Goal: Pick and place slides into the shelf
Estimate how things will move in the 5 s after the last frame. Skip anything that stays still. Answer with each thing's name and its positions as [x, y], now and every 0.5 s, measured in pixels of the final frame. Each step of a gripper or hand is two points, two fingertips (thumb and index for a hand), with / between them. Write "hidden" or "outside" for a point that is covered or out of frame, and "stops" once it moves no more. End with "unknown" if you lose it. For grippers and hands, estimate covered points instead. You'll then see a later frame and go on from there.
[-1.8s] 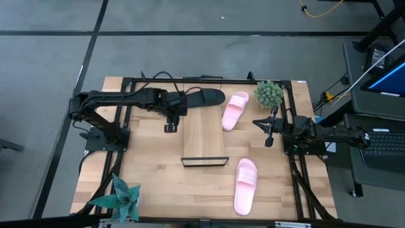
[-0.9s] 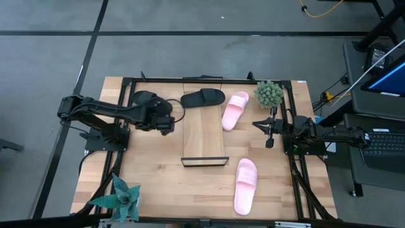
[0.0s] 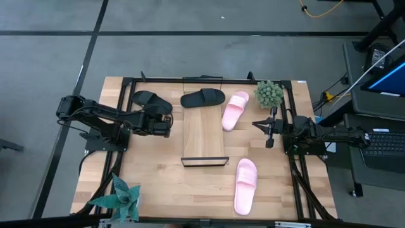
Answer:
robot's left gripper: [155, 113]/[158, 113] [154, 110]/[158, 111] [155, 111]/[158, 112] [152, 109]/[159, 111] [152, 108]/[159, 109] [146, 104]/[153, 104] [143, 104]/[151, 105] [144, 104]/[151, 105] [143, 101]/[151, 102] [146, 98]/[153, 99] [144, 97]/[151, 99]

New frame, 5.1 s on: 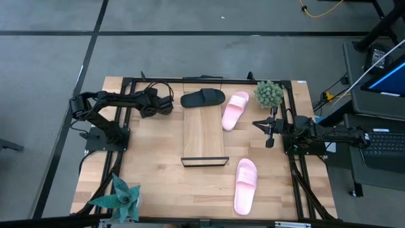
black slide sandal: [152, 103] [152, 103] [152, 103] [152, 102] [151, 100] [153, 97] [163, 99] [176, 110] [185, 123] [190, 131] [194, 130]
robot's left gripper: [144, 97]/[151, 99] [144, 97]/[150, 99] [146, 98]/[149, 99] [147, 99]/[148, 99] [146, 97]/[146, 97] [146, 92]/[146, 93] [153, 92]/[153, 92] [174, 98]/[174, 98] [184, 115]/[184, 115] [191, 126]/[191, 126] [198, 121]/[198, 121]

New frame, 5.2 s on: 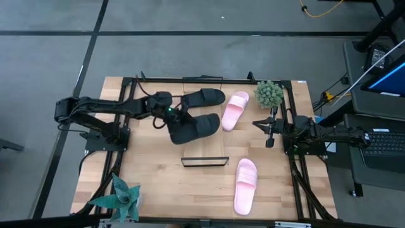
black slide sandal: [195, 129] [198, 123] [203, 119] [204, 118] [205, 118] [205, 117] [204, 115] [203, 112] stops
hand on the left: outside outside outside outside [188, 227]/[185, 221] [189, 225]/[185, 216] [190, 225]/[183, 212] [189, 224]/[182, 208] stops
robot's left gripper: [197, 122]/[197, 122] [200, 114]/[200, 114] [207, 111]/[207, 111] [207, 113]/[207, 113] [208, 114]/[208, 114] [208, 113]/[208, 113] [207, 109]/[207, 109] [206, 107]/[206, 107] stops

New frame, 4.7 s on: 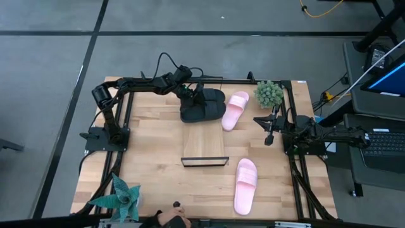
hand on the left: [189, 224]/[180, 208] [187, 223]/[179, 208] [186, 222]/[178, 208] [186, 222]/[179, 209] [186, 222]/[179, 210] [184, 221]/[177, 208] [183, 220]/[176, 208] [181, 221]/[175, 209] [176, 224]/[171, 213] outside outside
robot's left gripper: [206, 106]/[206, 106] [207, 104]/[206, 105] [208, 104]/[208, 105] [208, 104]/[208, 105] [208, 104]/[207, 105] [208, 102]/[206, 105] [209, 101]/[206, 105] [209, 100]/[206, 104] [205, 99]/[202, 103] [206, 101]/[203, 105] [208, 109]/[205, 114]

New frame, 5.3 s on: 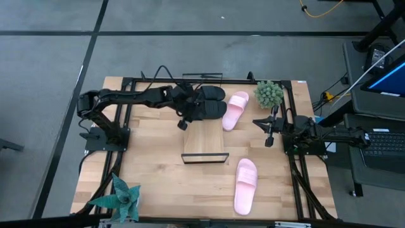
robot's left gripper: [205, 115]/[202, 120] [201, 119]/[201, 119] [198, 121]/[198, 121] [196, 124]/[196, 124] [194, 118]/[194, 118] [194, 119]/[194, 119] [197, 121]/[197, 121] [192, 111]/[192, 111] [190, 116]/[190, 116] [188, 114]/[188, 114] [187, 113]/[187, 113]
robot's right gripper: [253, 122]/[253, 121] [253, 122]/[253, 121] [253, 122]/[253, 121] [253, 122]/[253, 121] [253, 122]/[253, 121] [253, 122]/[253, 121] [253, 122]/[253, 121] [253, 122]/[253, 121] [253, 122]/[253, 121] [253, 120]/[253, 120] [255, 114]/[255, 114]

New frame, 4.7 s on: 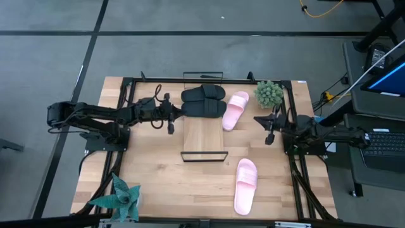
robot's right gripper: [254, 118]/[254, 118] [254, 112]/[254, 112] [251, 107]/[251, 107] [249, 96]/[249, 95] [245, 82]/[245, 82] [241, 75]/[241, 75] [239, 77]/[240, 76] [241, 80]/[242, 78] [239, 87]/[241, 85] [241, 95]/[242, 93] [241, 96]/[242, 94]

